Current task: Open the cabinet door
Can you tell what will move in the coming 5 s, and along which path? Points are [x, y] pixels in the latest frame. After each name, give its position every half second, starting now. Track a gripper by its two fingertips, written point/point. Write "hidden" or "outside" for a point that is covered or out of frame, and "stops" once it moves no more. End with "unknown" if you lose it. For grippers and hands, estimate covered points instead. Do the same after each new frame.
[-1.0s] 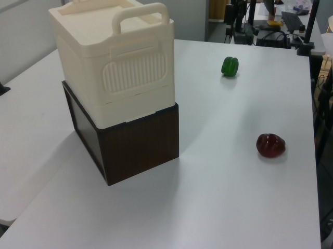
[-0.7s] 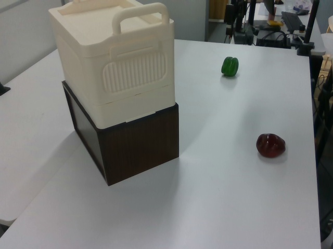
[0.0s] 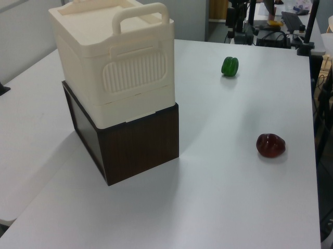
cream plastic cabinet door: hidden hidden hidden hidden hidden hidden hidden hidden hidden [157, 45] [167, 39]
gripper: [239, 33]/[231, 39] [238, 33]/[231, 40] [222, 30]/[222, 36] [194, 35]/[198, 43] [181, 47]/[184, 52] [174, 56]/[176, 61] [168, 56]/[171, 62] [169, 60]/[170, 62] [169, 60]/[170, 62] [186, 55]/[187, 57] [206, 50]/[206, 51]

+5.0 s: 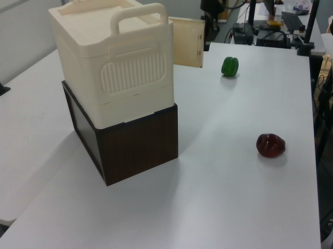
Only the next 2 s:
cream plastic cabinet door: [166, 39] [168, 32] [164, 28] stops
gripper: [205, 51]/[205, 52] [225, 34]/[227, 41] [240, 26]/[234, 33] [242, 26]/[235, 34] [244, 27]/[237, 35]

